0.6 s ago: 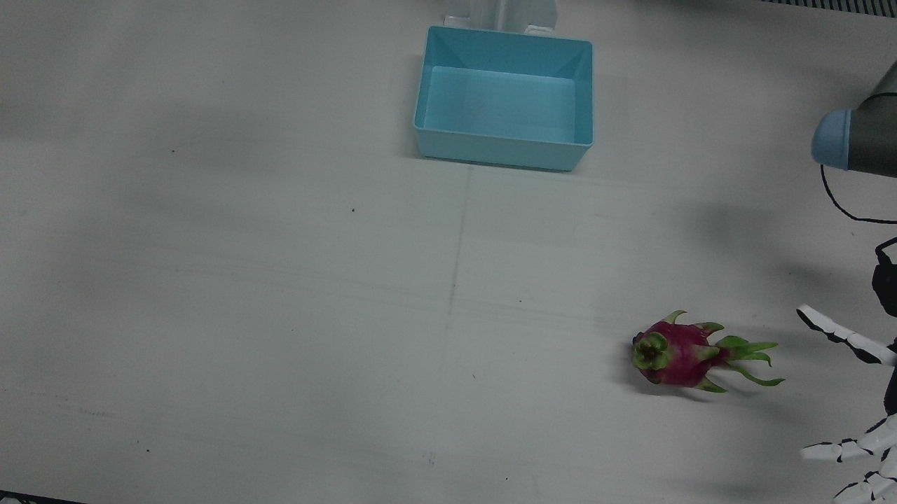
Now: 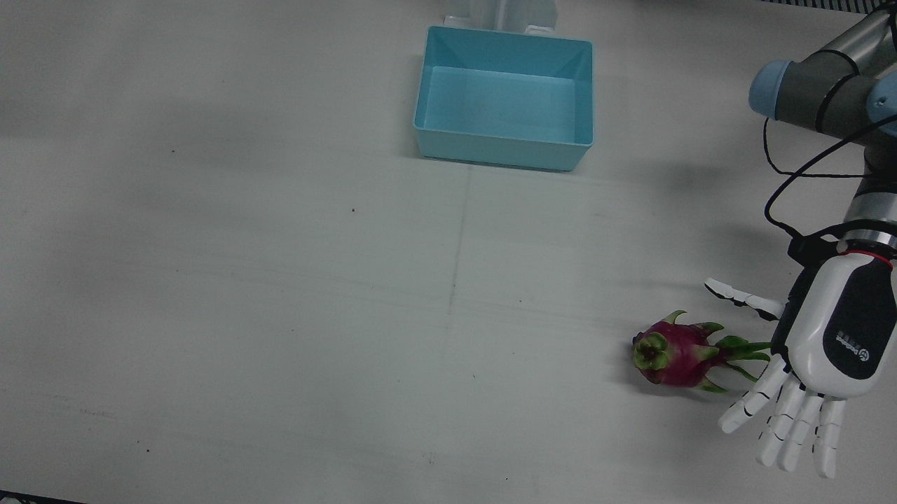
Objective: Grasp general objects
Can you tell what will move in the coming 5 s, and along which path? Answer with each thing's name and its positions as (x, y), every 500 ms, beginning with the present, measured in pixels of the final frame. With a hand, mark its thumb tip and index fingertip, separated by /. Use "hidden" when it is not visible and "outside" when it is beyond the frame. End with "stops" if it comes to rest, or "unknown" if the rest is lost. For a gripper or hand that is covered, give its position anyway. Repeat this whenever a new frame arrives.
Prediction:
pink dragon fruit: (687, 354) (687, 354) (687, 354) (687, 354) (687, 350) (687, 343) (688, 333) (672, 301) (656, 269) (605, 155) (562, 85)
white robot hand: (706, 283)/(725, 427) (694, 287)/(706, 420) (682, 290)/(687, 414) (670, 294)/(669, 407) (664, 296)/(674, 395) (659, 296)/(681, 387) (657, 295)/(692, 384) (643, 264)/(671, 348) (628, 232)/(649, 312) (590, 114)/(580, 185) (561, 37)/(527, 103)

